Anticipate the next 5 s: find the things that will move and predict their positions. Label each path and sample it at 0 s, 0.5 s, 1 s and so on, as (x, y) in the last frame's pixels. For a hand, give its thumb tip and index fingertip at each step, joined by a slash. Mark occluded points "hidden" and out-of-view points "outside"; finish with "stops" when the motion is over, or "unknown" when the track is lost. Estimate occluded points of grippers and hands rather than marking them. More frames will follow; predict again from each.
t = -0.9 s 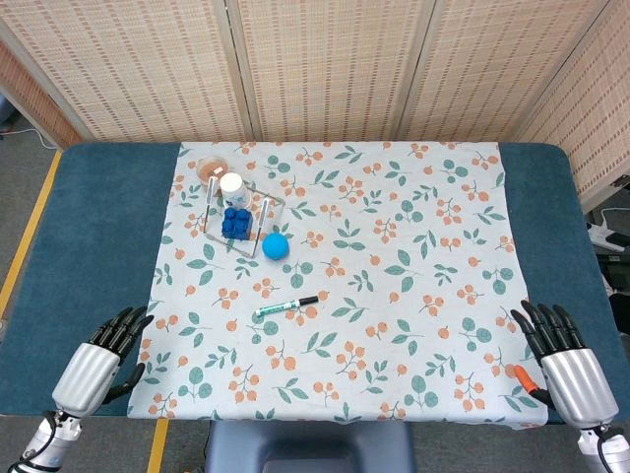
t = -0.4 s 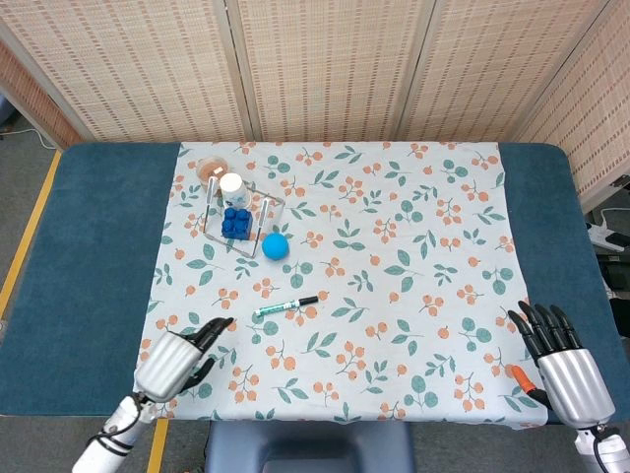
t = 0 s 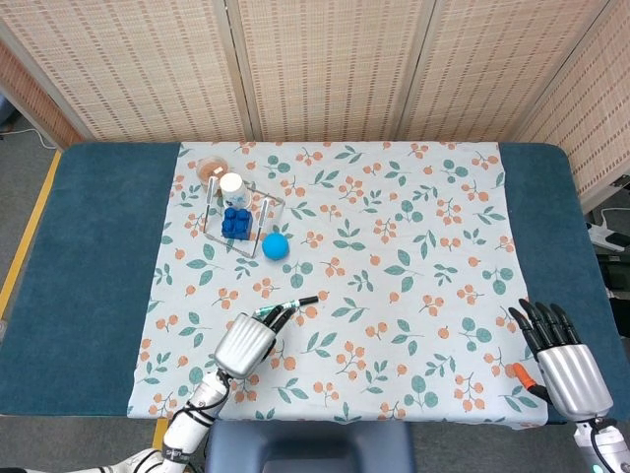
green and white marker: (282, 306) (282, 306) (280, 308) (277, 308) (276, 306) (282, 317) (278, 324) (278, 328) stops
black marker cap: (308, 301) (308, 301) (308, 302) (305, 304) (305, 302) (311, 314) (307, 322) (308, 326) (311, 329) stops
left robot hand: (275, 341)/(294, 308) (283, 322)/(296, 302) (282, 316)/(291, 300) (276, 314)/(284, 300) (274, 313)/(282, 298) (279, 323)/(287, 309) (276, 330)/(283, 315) (276, 333)/(284, 319) stops
right robot hand: (515, 365)/(510, 308) (514, 364)/(509, 308) (512, 365)/(508, 309) (510, 366)/(505, 310) (497, 368)/(490, 312) (399, 355)/(391, 326) (331, 344)/(321, 325) (320, 335)/(311, 317) (316, 335)/(308, 320) stops

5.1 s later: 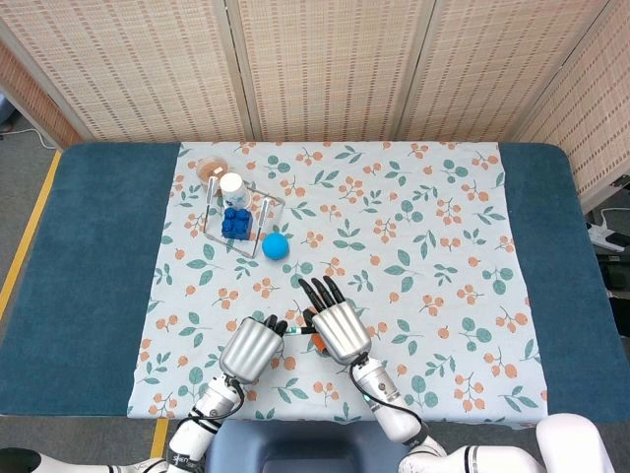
black marker cap: (311, 330) (311, 330) (313, 331) (313, 331) (313, 329) (313, 326) (315, 322) (325, 316) (341, 317) (341, 315) (341, 310)
left robot hand: (279, 336)/(286, 323) (279, 336)/(286, 323) (281, 338)/(288, 325) (281, 337)/(288, 324) (281, 337)/(288, 323) (281, 336)/(288, 321) (280, 334)/(288, 319) (272, 331)/(281, 316) (259, 332)/(268, 316) (256, 333)/(270, 306) (254, 336)/(277, 295)
right robot hand: (314, 335)/(307, 322) (312, 335)/(306, 323) (313, 336)/(307, 324) (312, 335)/(308, 324) (312, 334)/(309, 322) (313, 331)/(309, 320) (317, 327)/(313, 316) (327, 321)/(324, 310) (342, 322)/(339, 310) (348, 322)/(337, 298) (352, 320)/(336, 281)

